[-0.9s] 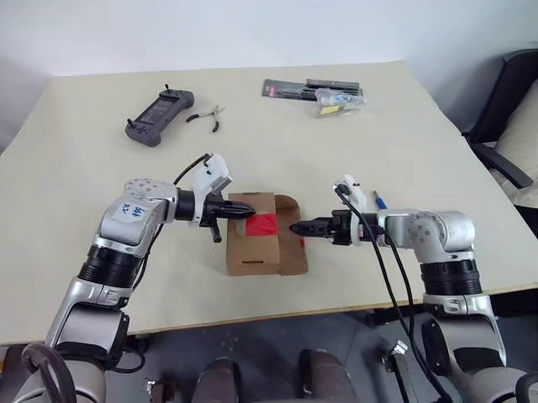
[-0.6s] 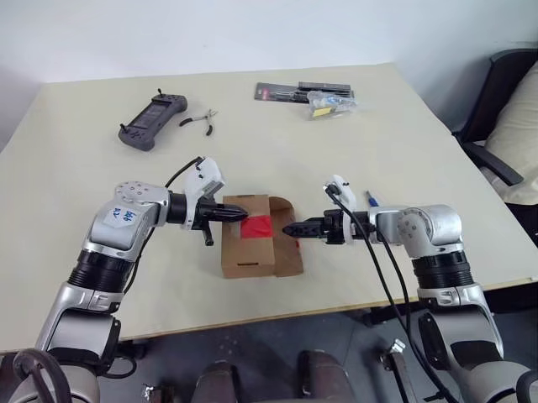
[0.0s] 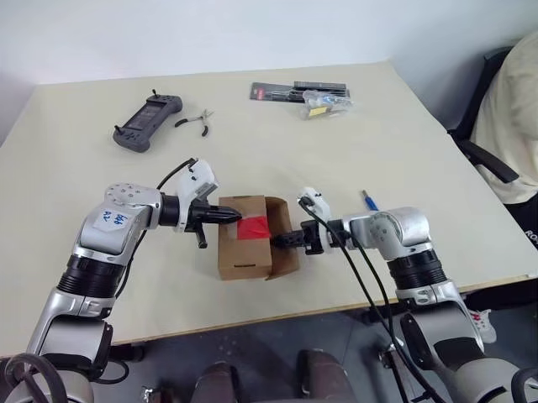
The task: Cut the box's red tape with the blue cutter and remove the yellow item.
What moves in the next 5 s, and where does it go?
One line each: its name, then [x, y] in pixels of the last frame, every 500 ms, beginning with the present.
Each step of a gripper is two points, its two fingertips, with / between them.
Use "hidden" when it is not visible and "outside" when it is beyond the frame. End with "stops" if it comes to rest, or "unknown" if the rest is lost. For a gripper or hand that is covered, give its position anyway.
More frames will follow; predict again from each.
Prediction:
cardboard box with red tape: [256, 238] [268, 230] [286, 213] [283, 209] [284, 199] [280, 197] [281, 211] [286, 212] [293, 209] [290, 212] [285, 218]
yellow and white plush toy: hidden hidden hidden hidden hidden [259, 207] [258, 215] [259, 217] [260, 217] [264, 210] [268, 200]
left gripper: [242, 217]/[240, 214] [248, 211]/[246, 207] [254, 210]/[253, 207] [227, 176]/[225, 172] [261, 201]/[259, 197] [247, 216]/[246, 212] [237, 233]/[236, 228] [232, 235]/[230, 223] [232, 207]/[225, 177] [247, 198]/[237, 169] [265, 194]/[254, 173]
right gripper: [270, 242]/[272, 239] [283, 232]/[285, 228] [293, 201]/[295, 198] [298, 189]/[296, 181] [301, 181]/[296, 171] [307, 177]/[302, 168] [311, 200]/[307, 191] [315, 211]/[317, 206] [333, 197]/[355, 174] [347, 205]/[370, 172] [358, 219]/[378, 180]

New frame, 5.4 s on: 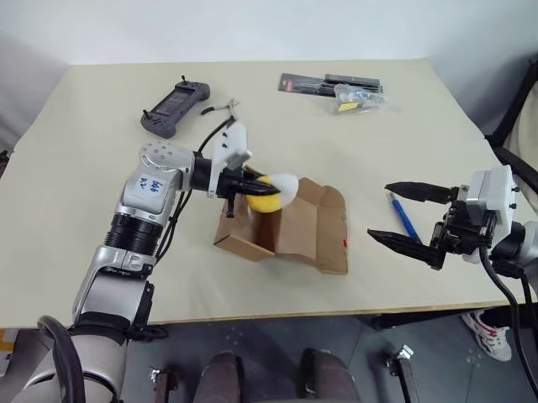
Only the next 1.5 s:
yellow and white plush toy: [272, 192] [230, 184] [173, 187] [119, 191]
left gripper: [280, 191]/[267, 176] [236, 179]/[215, 167] [176, 180]/[147, 168] [129, 185]/[96, 172]
right gripper: [367, 231]/[384, 186] [368, 219]/[380, 175] [366, 204]/[372, 160] [365, 194]/[366, 150]

